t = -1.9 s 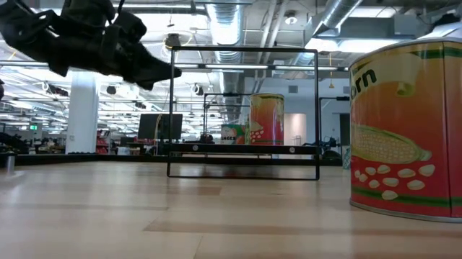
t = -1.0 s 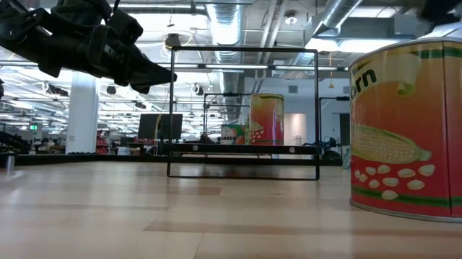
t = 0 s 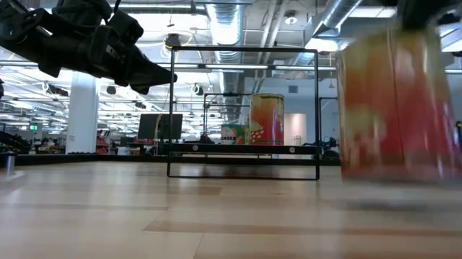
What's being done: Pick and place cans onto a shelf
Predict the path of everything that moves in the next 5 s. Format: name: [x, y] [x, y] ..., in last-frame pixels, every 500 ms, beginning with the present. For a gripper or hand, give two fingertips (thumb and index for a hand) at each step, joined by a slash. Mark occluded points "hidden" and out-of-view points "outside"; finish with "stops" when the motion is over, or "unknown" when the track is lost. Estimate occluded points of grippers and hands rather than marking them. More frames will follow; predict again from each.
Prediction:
red and yellow corn can: [397, 106] [290, 53] [207, 23] [215, 88] [219, 112] [224, 118] [225, 118] stops
robot's left gripper: [177, 78]/[176, 78] [177, 80]/[176, 80] [169, 86]/[169, 86] stops
robot's right gripper: [406, 41]/[404, 43] outside [215, 5]/[215, 5] [217, 75]/[217, 75] [217, 85]/[217, 85] [224, 98]/[224, 98] [229, 99]/[228, 99] [230, 100]/[229, 100] [231, 100]/[229, 100] [232, 87]/[229, 88] [244, 49]/[244, 49]

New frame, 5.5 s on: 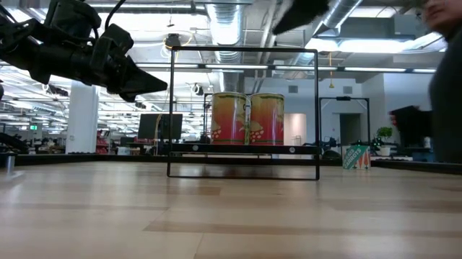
teal peas and carrots can: [356, 158] [356, 158] [356, 158] [353, 157] [341, 119] [286, 65] [227, 86] [226, 100] [215, 93] [201, 85] [193, 80]
person's right hand: outside outside outside outside outside [283, 94]/[287, 98] [316, 94]/[323, 97] [344, 101]/[352, 103] [368, 106]/[374, 108] [401, 111]/[405, 114] [425, 117]/[428, 121]
robot's left gripper: [167, 87]/[167, 86] [167, 86]/[167, 86] [167, 87]/[167, 87] [167, 87]/[167, 86] [167, 87]/[167, 86] [167, 86]/[167, 86] [167, 86]/[167, 86] [167, 86]/[167, 86] [171, 64]/[171, 63] [178, 53]/[175, 53] [182, 56]/[176, 58]
robot's right gripper: [273, 38]/[273, 38] [339, 110]/[340, 109] [348, 147]/[357, 145] [344, 162]/[351, 160] [345, 127]/[346, 127] [282, 56]/[283, 57] [221, 78]/[221, 78] [222, 93]/[222, 93] [218, 87]/[218, 86] [207, 81]/[207, 81] [201, 72]/[200, 71]

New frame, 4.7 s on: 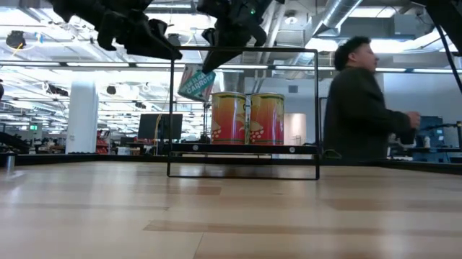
teal peas and carrots can: [196, 83] [190, 78] [188, 76] [192, 83] [197, 95] [202, 107] hidden hidden hidden hidden hidden
robot's left gripper: [181, 57]/[176, 58] [181, 58]/[175, 60] [181, 62]/[174, 65] [173, 66]/[173, 66] [172, 66]/[172, 66] [193, 95]/[193, 95] [214, 106]/[214, 106] [220, 118]/[220, 118] [224, 114]/[224, 114] [224, 113]/[223, 114] [204, 100]/[204, 100]
robot's right gripper: [204, 76]/[203, 76] [199, 67]/[199, 67] [196, 63]/[195, 63] [189, 57]/[187, 57] [221, 28]/[217, 29] [282, 42]/[282, 42] [294, 39]/[294, 39] [293, 41]/[293, 41] [293, 41]/[293, 41] [293, 41]/[293, 41] [298, 53]/[298, 53]

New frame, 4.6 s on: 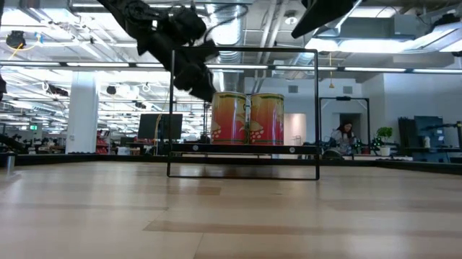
robot's left gripper: [223, 106]/[223, 107] [198, 101]/[198, 101] [183, 68]/[183, 68] [170, 54]/[170, 54] [143, 43]/[143, 43] [82, 25]/[82, 25] outside outside outside outside [41, 30]/[41, 30]
robot's right gripper: [294, 41]/[293, 41] [294, 52]/[294, 52] [317, 58]/[317, 58] [336, 78]/[336, 78] [339, 71]/[339, 72] [338, 74]/[338, 74] stops

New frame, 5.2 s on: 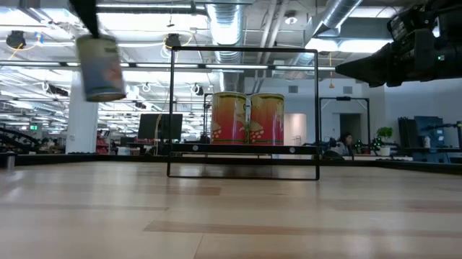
blue and yellow can: [101, 68] [171, 92] hidden hidden hidden hidden hidden hidden hidden hidden hidden
robot's left gripper: [96, 38]/[96, 38] [175, 76]/[175, 76] [215, 89]/[215, 89] [230, 101]/[230, 101] [232, 108]/[232, 108] [233, 109]/[233, 109] [233, 109]/[234, 109] [241, 104]/[241, 104] [258, 99]/[258, 99] [259, 111]/[259, 111] [254, 113]/[254, 113]

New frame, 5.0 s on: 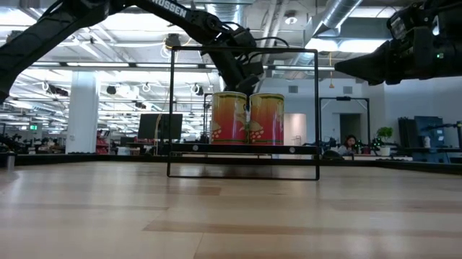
robot's left gripper: [254, 113]/[254, 113] [262, 98]/[262, 98] [284, 81]/[284, 81] [283, 90]/[283, 90] [243, 69]/[243, 69] [200, 77]/[200, 77] [166, 72]/[166, 72] [144, 64]/[144, 64] [128, 63]/[128, 63] [130, 77]/[130, 77] [130, 79]/[130, 79]
robot's right gripper: [336, 71]/[336, 72] [336, 66]/[336, 67] [339, 70]/[339, 70] [346, 72]/[346, 72] [347, 70]/[347, 70] [354, 81]/[354, 81] [358, 80]/[358, 80] [357, 77]/[357, 77] [355, 80]/[355, 80] [353, 86]/[353, 87] [353, 86]/[353, 87]

